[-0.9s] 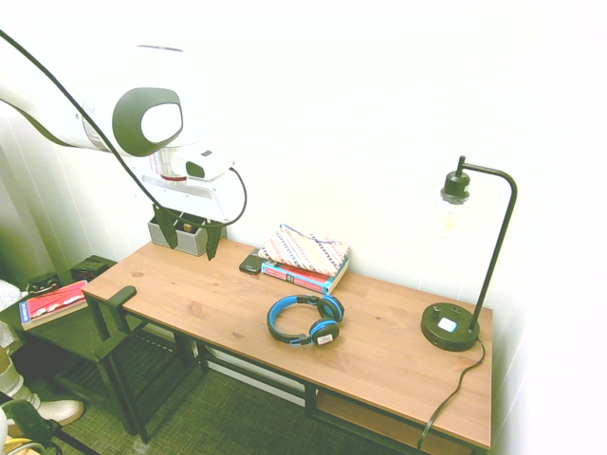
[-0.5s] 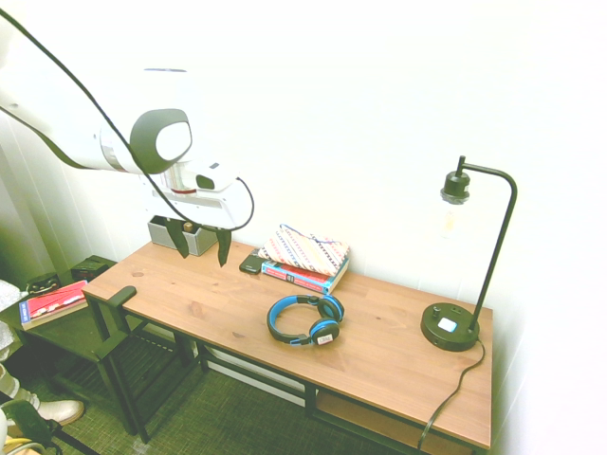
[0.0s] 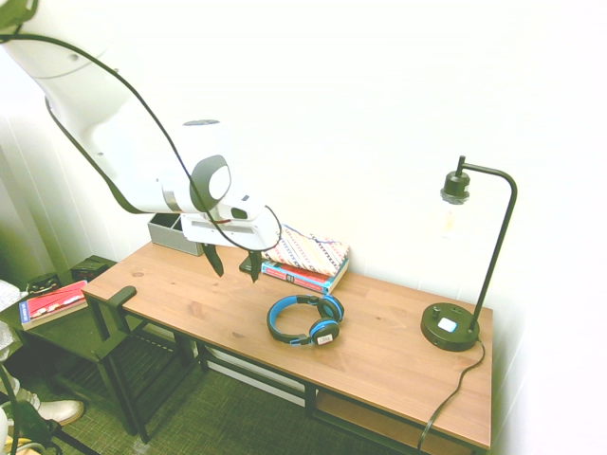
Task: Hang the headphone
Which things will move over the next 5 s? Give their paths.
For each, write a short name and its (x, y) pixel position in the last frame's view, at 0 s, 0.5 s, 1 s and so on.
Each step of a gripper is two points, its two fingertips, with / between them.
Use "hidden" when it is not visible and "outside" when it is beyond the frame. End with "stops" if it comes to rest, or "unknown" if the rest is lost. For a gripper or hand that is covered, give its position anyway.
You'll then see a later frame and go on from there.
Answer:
black and blue headphones: (306, 319) (306, 319) (306, 319) (308, 319) (310, 319) (313, 314) (302, 308) (203, 297) (76, 322) (71, 336) (85, 348)
gripper: (258, 280)/(227, 274) (282, 296)/(253, 291) (294, 304)/(267, 298) (297, 305)/(274, 300) (294, 307)/(282, 304) (292, 309)/(291, 308) (279, 299)/(279, 299) (176, 287)/(176, 287) (43, 303)/(43, 303) (38, 331)/(38, 331) (62, 329)/(62, 329)

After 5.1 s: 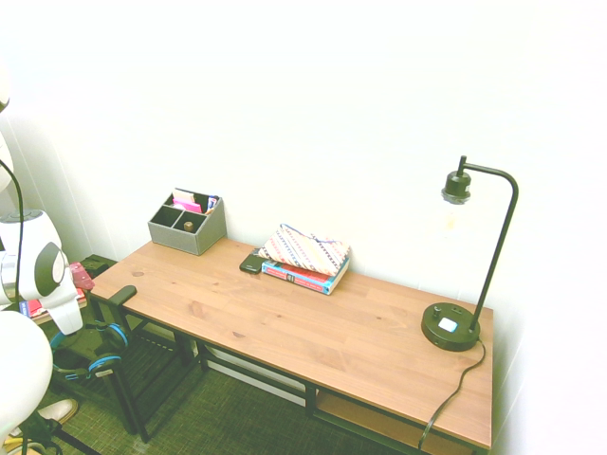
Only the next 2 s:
black and blue headphones: (89, 351) (101, 353) (110, 356) (115, 361) (119, 365)
gripper: (70, 330)/(70, 330) (92, 330)/(92, 330) (95, 333)/(95, 333) (98, 334)/(98, 334) (102, 335)/(99, 327)

